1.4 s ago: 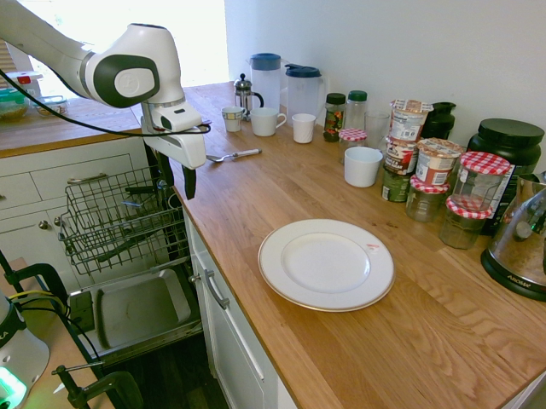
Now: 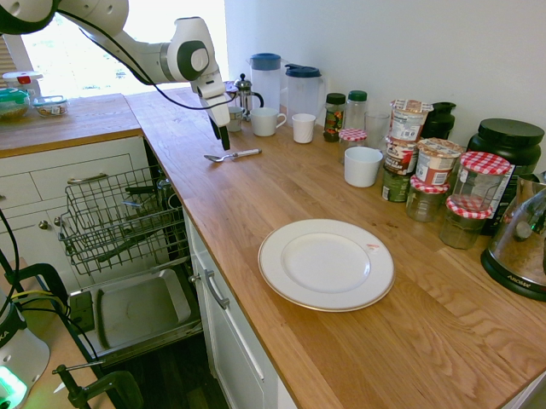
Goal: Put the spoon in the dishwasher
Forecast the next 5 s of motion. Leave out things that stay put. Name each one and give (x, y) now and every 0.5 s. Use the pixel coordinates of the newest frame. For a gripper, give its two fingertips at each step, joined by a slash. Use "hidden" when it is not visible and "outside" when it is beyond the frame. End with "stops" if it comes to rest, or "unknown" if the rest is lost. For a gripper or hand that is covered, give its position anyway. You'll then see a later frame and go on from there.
metal spoon: (233, 156) (233, 156) (233, 156) (233, 156) (233, 156) (233, 155) (222, 148) (173, 146) (135, 151) (131, 176) (126, 202)
gripper: (226, 148)/(219, 138) (233, 155)/(227, 145) (234, 159)/(228, 150) (234, 161)/(228, 151) (235, 161)/(230, 154) (236, 159)/(234, 156) (221, 142)/(221, 141) (160, 129)/(159, 128) (137, 145)/(136, 144) (107, 166)/(107, 166) (115, 202)/(115, 201)

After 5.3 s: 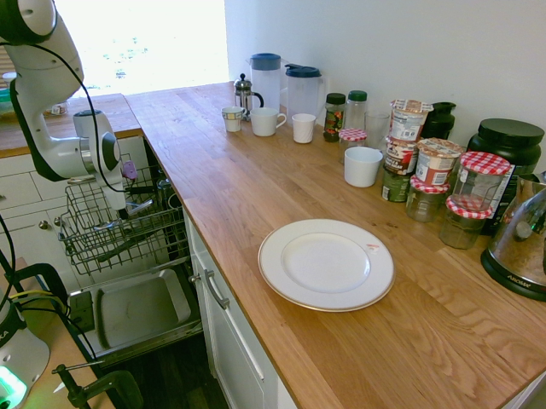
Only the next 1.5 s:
metal spoon: (124, 216) (130, 226) (130, 229) (131, 240)
gripper: (123, 215)/(123, 215) (130, 224)/(130, 223) (130, 224)/(129, 223) (122, 210)/(120, 202)

